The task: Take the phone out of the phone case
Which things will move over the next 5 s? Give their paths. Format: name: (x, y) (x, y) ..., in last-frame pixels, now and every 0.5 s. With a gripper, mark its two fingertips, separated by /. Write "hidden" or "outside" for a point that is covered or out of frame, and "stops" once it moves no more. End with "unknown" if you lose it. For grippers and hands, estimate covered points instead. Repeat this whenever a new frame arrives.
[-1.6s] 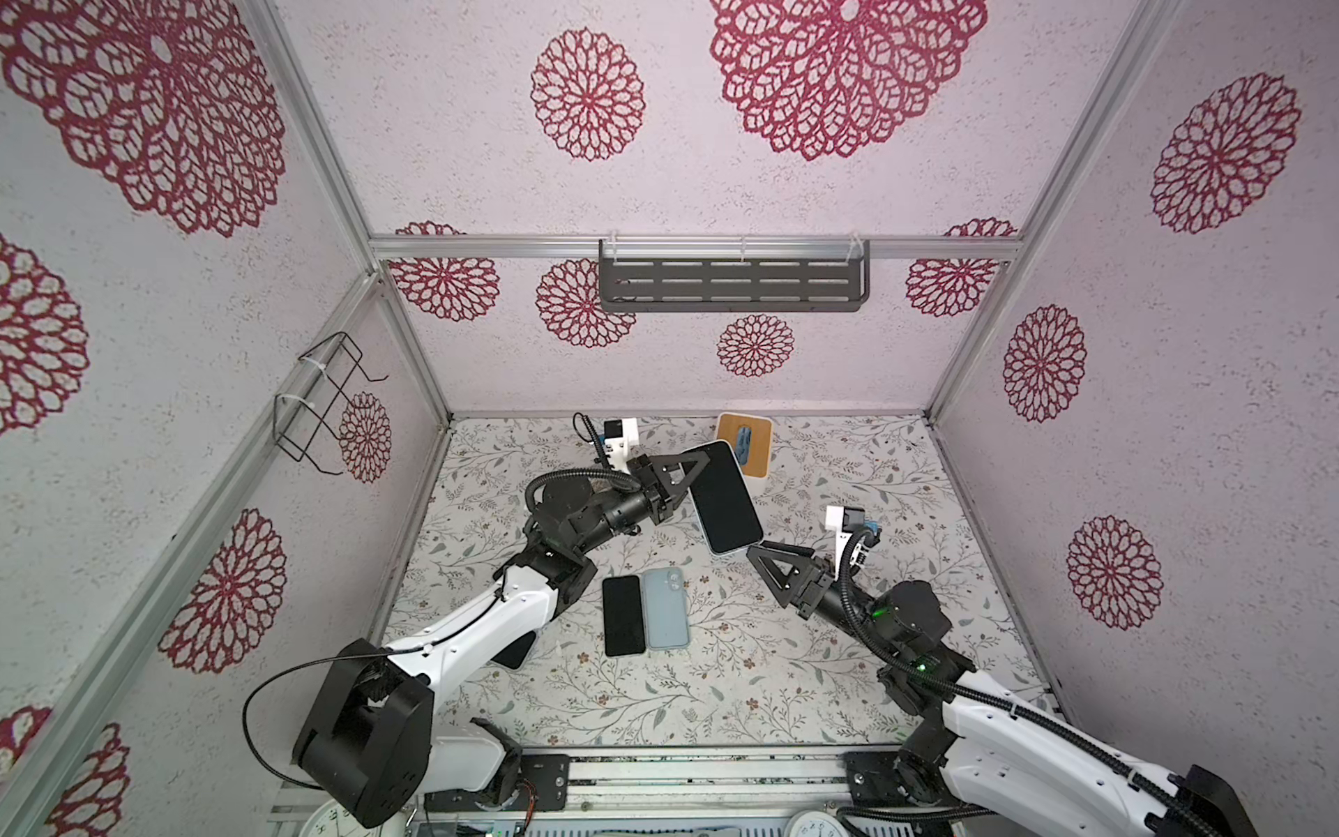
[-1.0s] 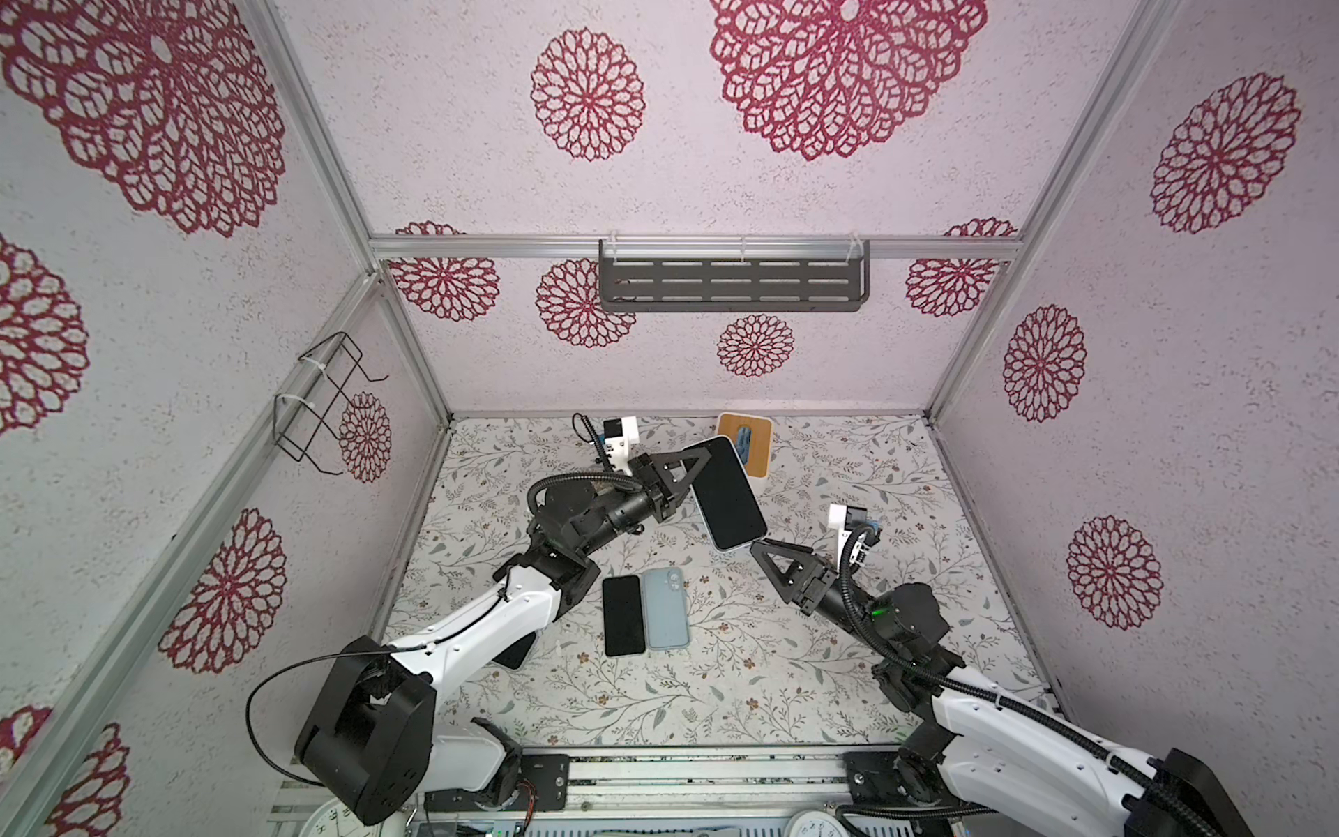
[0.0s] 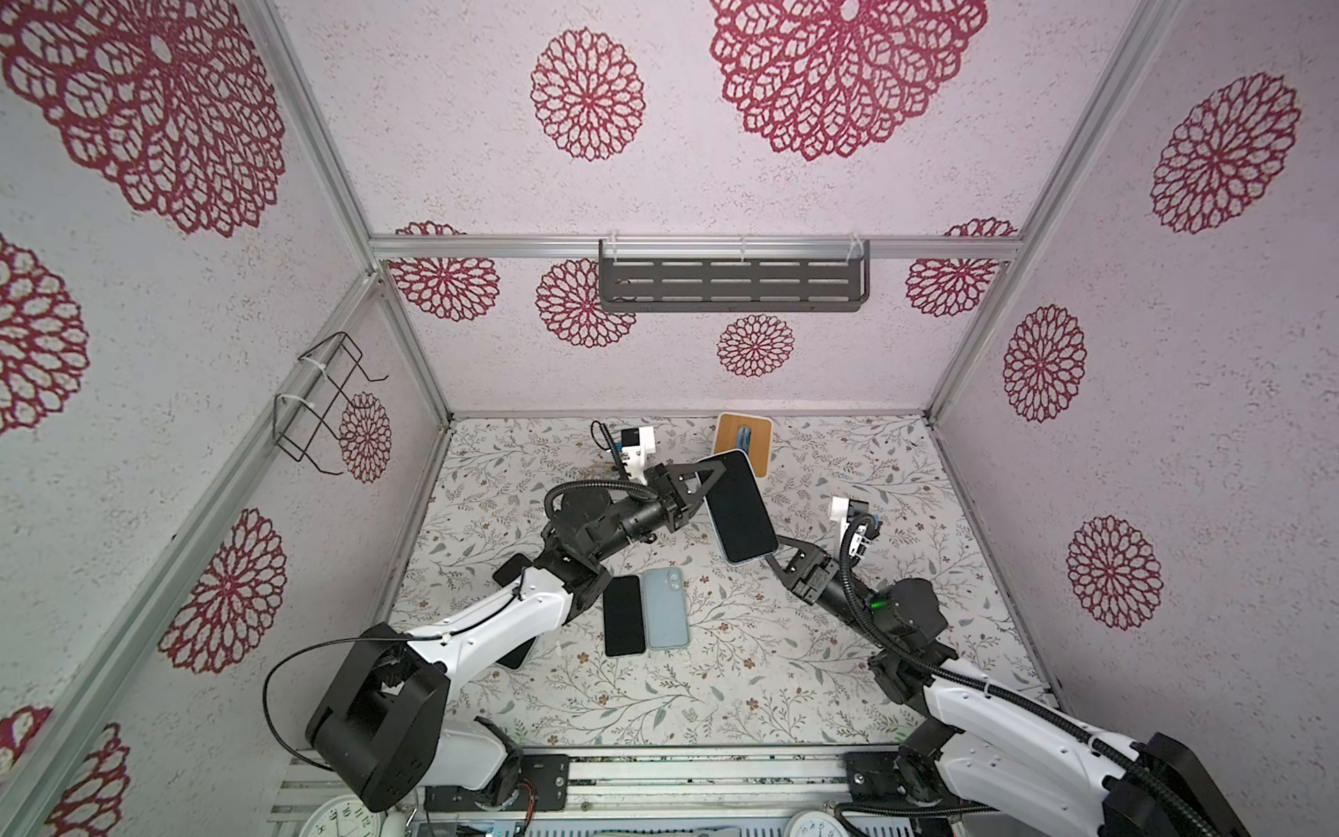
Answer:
black phone: (736, 506) (738, 529) (740, 551) (743, 574) hidden hidden hidden (713, 598) stops
light blue phone case: (736, 506) (738, 529) (740, 551) (744, 575) (759, 594) (775, 596) (781, 591) (782, 588) (781, 587) (783, 591) (786, 596)
robot's left gripper: (723, 471)/(723, 468) (730, 502)/(738, 482) (705, 519)/(732, 506) (711, 550)/(750, 557) (740, 592)/(780, 619) (740, 587)/(776, 616) (753, 601)/(766, 613) (752, 601)/(756, 605) (730, 587)/(734, 591) (706, 607)/(709, 612) (717, 614)/(721, 627)
robot's right gripper: (757, 535)/(757, 534) (759, 553)/(759, 553) (762, 573)/(762, 574) (766, 597)/(767, 599) (768, 598)/(769, 600) (768, 601)/(769, 603) (770, 604)/(771, 606) (771, 603)/(772, 605) (788, 620)/(789, 622) (803, 617)/(804, 619) (804, 618)/(806, 620)

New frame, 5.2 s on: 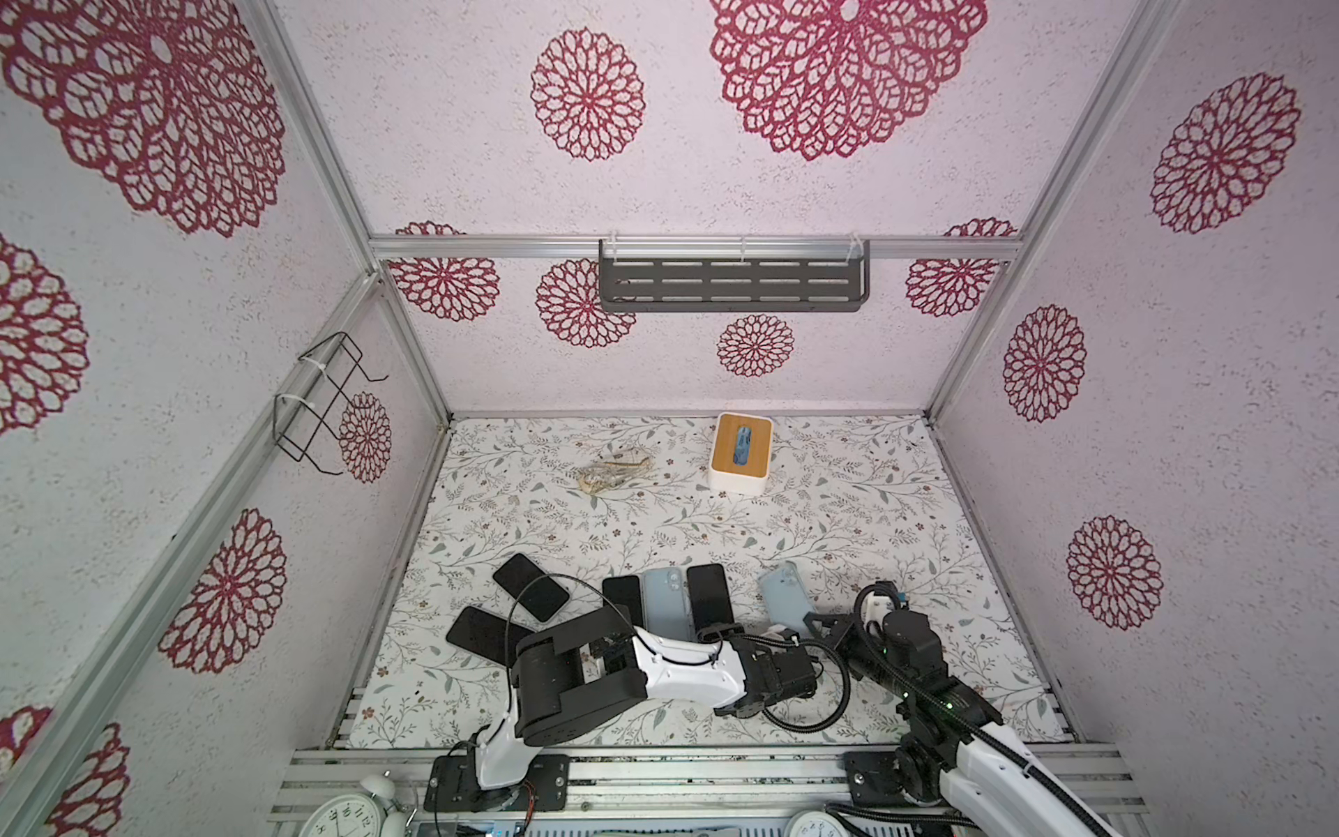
light blue phone case: (787, 598) (778, 595) (764, 594) (749, 595) (739, 596) stops
robot's left gripper: (715, 626)/(719, 643) (705, 595)/(728, 643) (622, 583)/(673, 615) (599, 571)/(658, 590) (599, 568)/(659, 585) (565, 568)/(625, 566) (509, 579)/(559, 549) (509, 597)/(549, 560) stops
robot's right gripper: (806, 620)/(807, 622) (800, 618)/(802, 620) (786, 610)/(788, 612) (770, 609)/(772, 611) (755, 614)/(758, 616) (745, 610)/(777, 630) (757, 603)/(799, 611) (734, 606)/(776, 608) (722, 602)/(762, 602) (710, 593)/(750, 591) (696, 579)/(734, 578)

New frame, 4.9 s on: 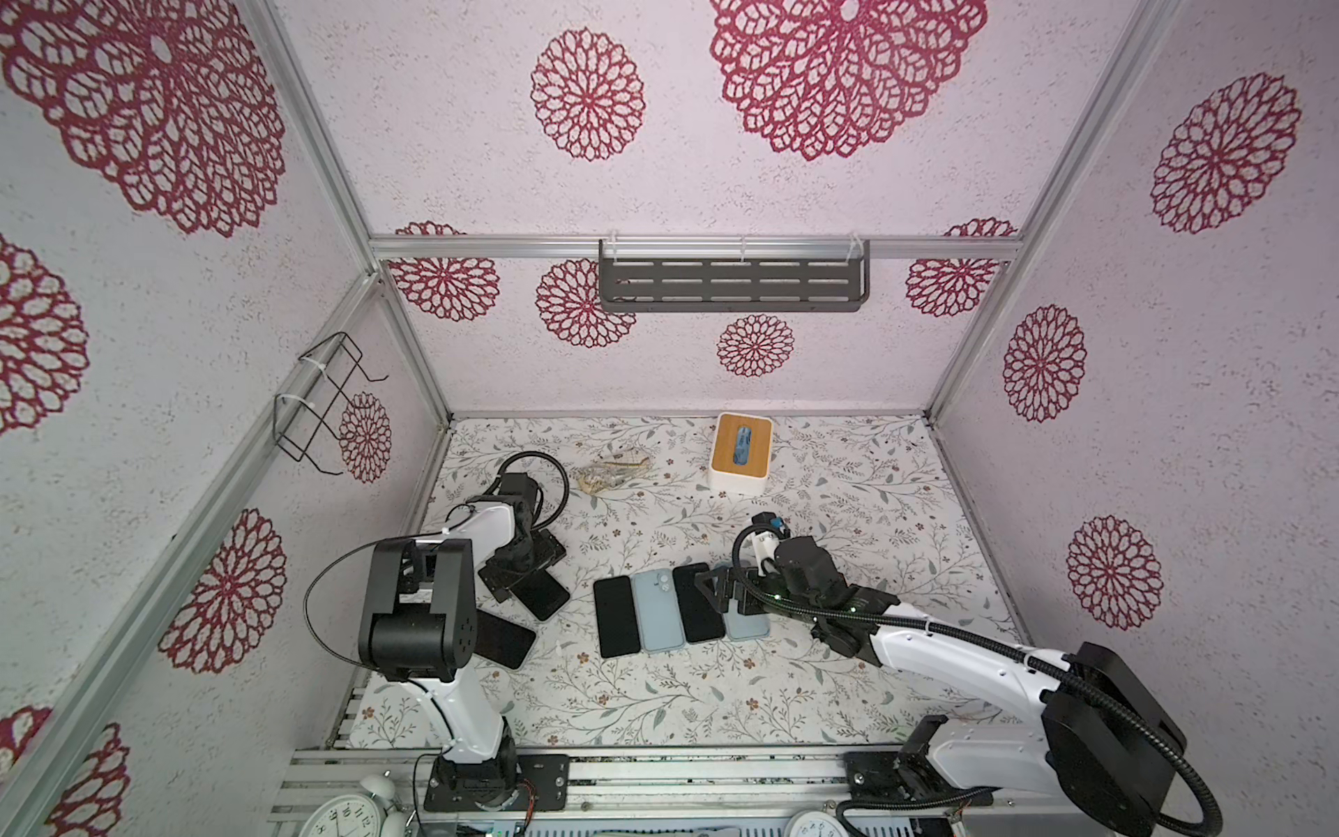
black phone in pale case: (531, 586) (533, 586) (536, 585) (548, 580) (556, 583) (564, 587) (633, 556) (703, 526) (711, 533) (714, 539) (716, 546)
robot's left gripper: (512, 596)/(553, 565) (517, 594)/(550, 570) (519, 594)/(551, 569) (536, 586)/(566, 559) (550, 583)/(577, 556) (552, 595)/(579, 567) (572, 555)/(609, 530) (663, 527)/(696, 544) (691, 538)/(714, 561) (701, 549)/(712, 563) (708, 553)/(712, 559)
robot's right gripper: (697, 581)/(736, 579) (691, 575)/(729, 573) (638, 583)/(673, 579) (591, 589)/(621, 587) (572, 582)/(595, 583) (579, 587)/(582, 587) (614, 563)/(616, 563) (730, 534)/(732, 533) (730, 547)/(731, 546) (734, 558)/(734, 556) (738, 563)/(738, 561)

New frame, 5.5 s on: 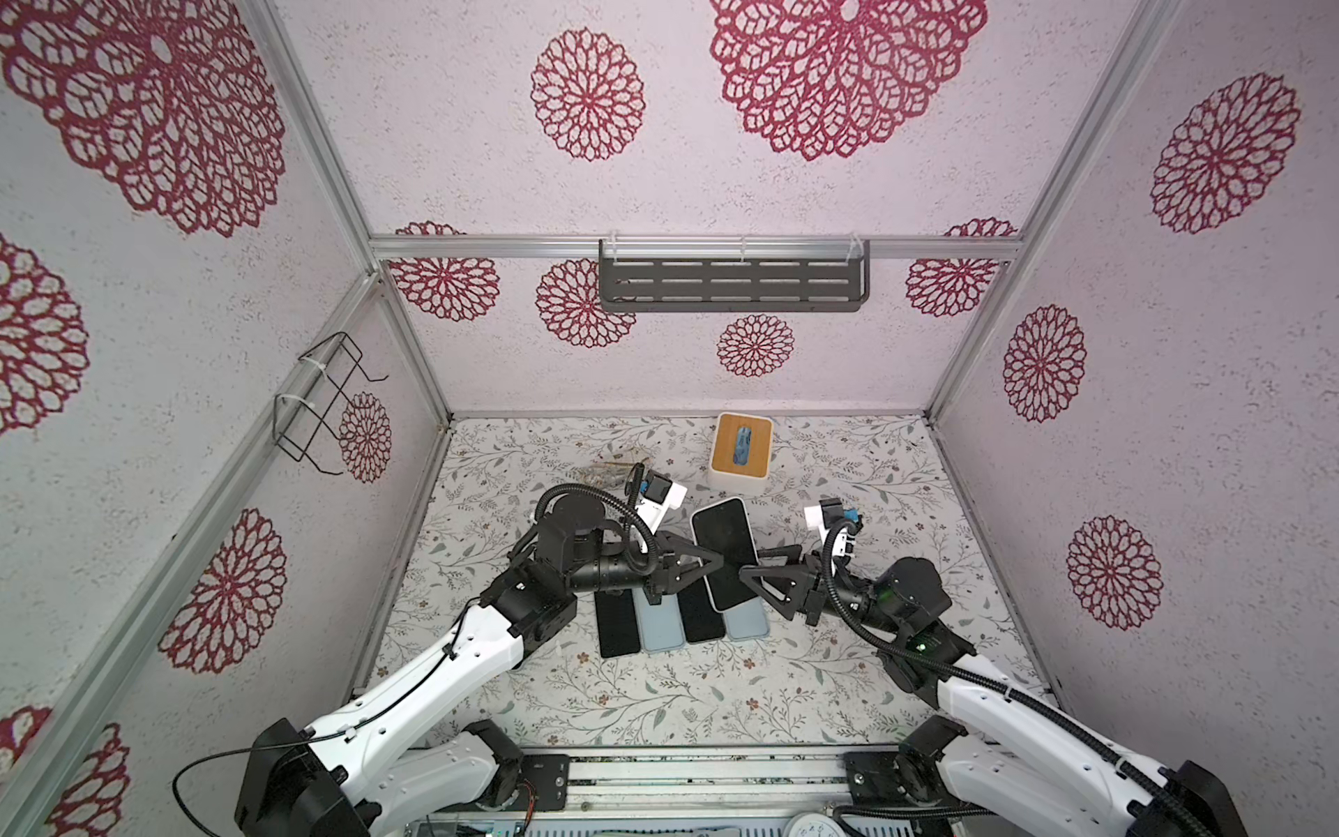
black phone in pale case: (728, 555) (733, 536) (735, 525) (734, 525) (739, 528) (733, 514) (723, 499) stops
robot's left gripper: (718, 557)/(719, 558) (728, 542)/(730, 544) (729, 527)/(737, 534) (726, 523)/(738, 532) (729, 521)/(735, 526) (731, 519)/(733, 521) (707, 483)/(708, 483) (701, 495)/(702, 492) stops

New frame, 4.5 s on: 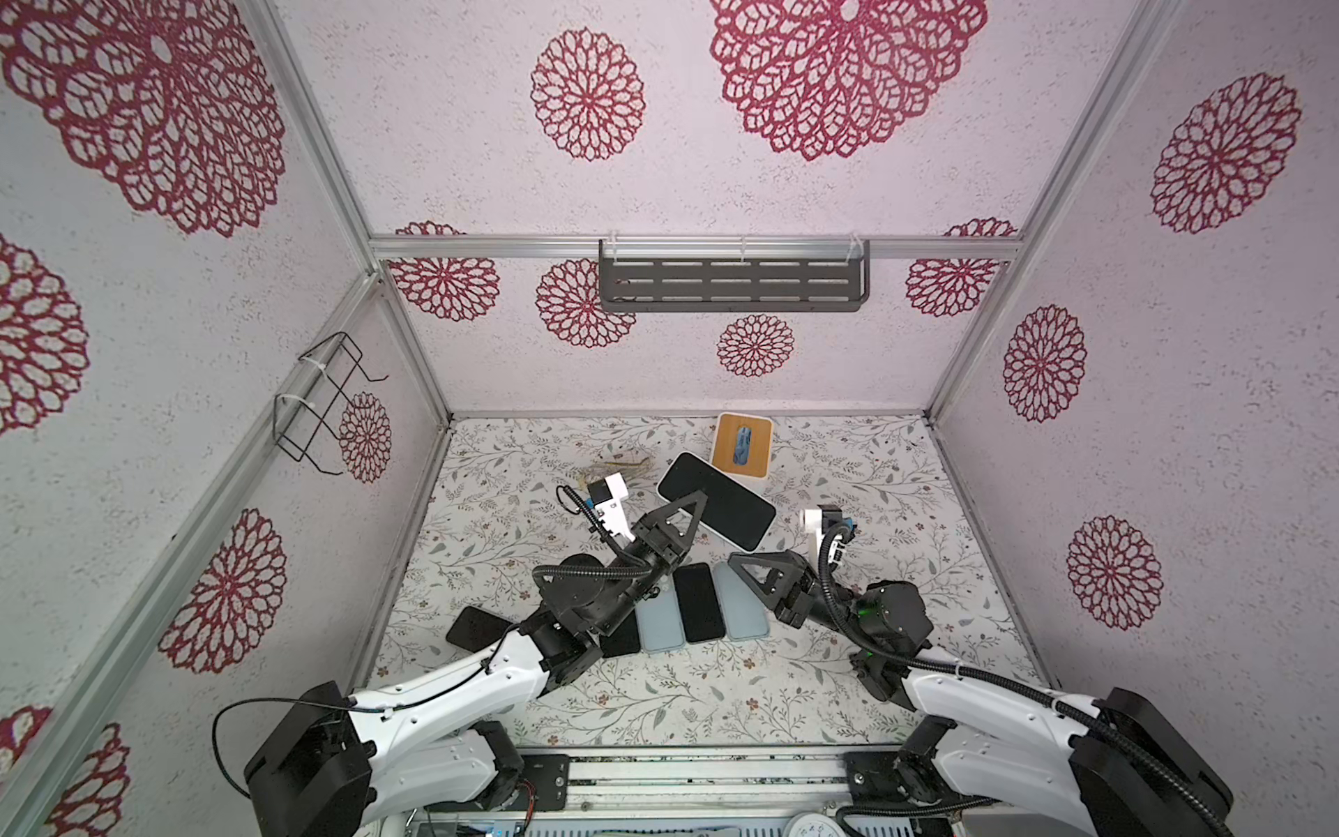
black phone in pale case: (718, 502) (721, 504) (724, 503) (734, 513) (713, 511) (686, 543) (691, 581) (700, 588) (707, 584) stops
robot's left gripper: (704, 499)/(705, 497) (705, 502)/(706, 500) (708, 502)/(709, 501) (721, 505)/(723, 503) (681, 489)/(683, 487) (681, 545)/(685, 548) (691, 573)/(694, 578) (699, 578)/(701, 583) stops
robot's right gripper: (732, 558)/(731, 557) (742, 566)/(738, 555) (739, 560)/(738, 558) (753, 571)/(754, 565) (771, 601)/(795, 571) (740, 606)/(757, 571) (725, 631)/(726, 596) (722, 635)/(719, 601) (718, 634)/(715, 608) (716, 627)/(714, 612) (717, 631)/(715, 622)

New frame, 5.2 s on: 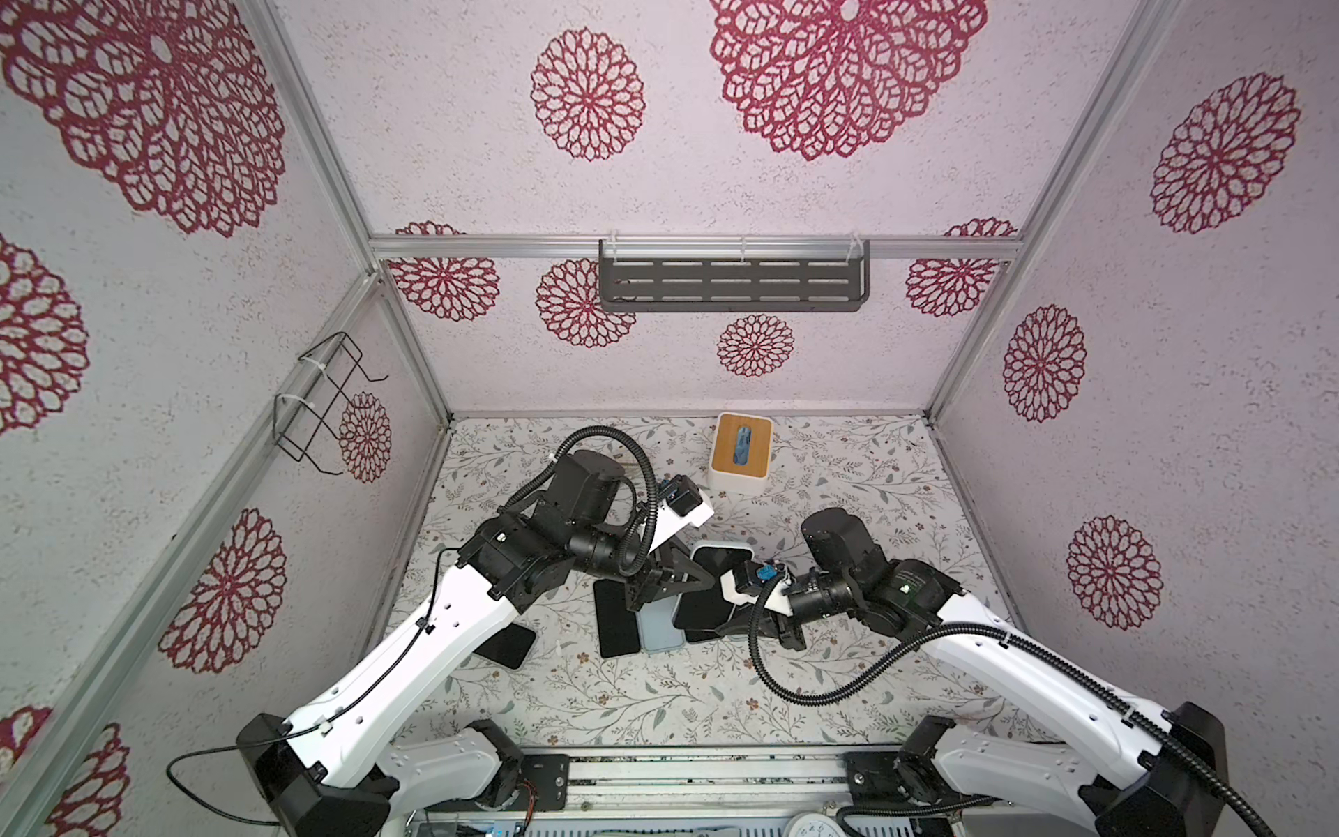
black phone in pale case: (713, 588) (718, 575) (713, 537) (713, 513) (717, 505) (721, 497) (722, 490) (723, 486) (734, 499) (733, 514) (741, 534)
robot's left gripper: (712, 578)/(714, 583) (724, 561)/(726, 566) (707, 536)/(709, 540) (708, 500)/(709, 497) (710, 485)/(711, 482) (710, 482)/(710, 479) (711, 480)/(711, 477) (711, 476)/(712, 474) (724, 487)/(725, 484) (724, 502)/(729, 490) (723, 517)/(740, 503)
robot's right gripper: (717, 631)/(716, 622) (710, 602)/(710, 600) (729, 622)/(736, 580) (740, 569)/(756, 554) (753, 562)/(761, 556) (755, 545)/(758, 542) (757, 540)/(758, 538) (758, 533)/(759, 531) (758, 528)/(758, 528) (762, 537)/(762, 537) (770, 555)/(771, 556)

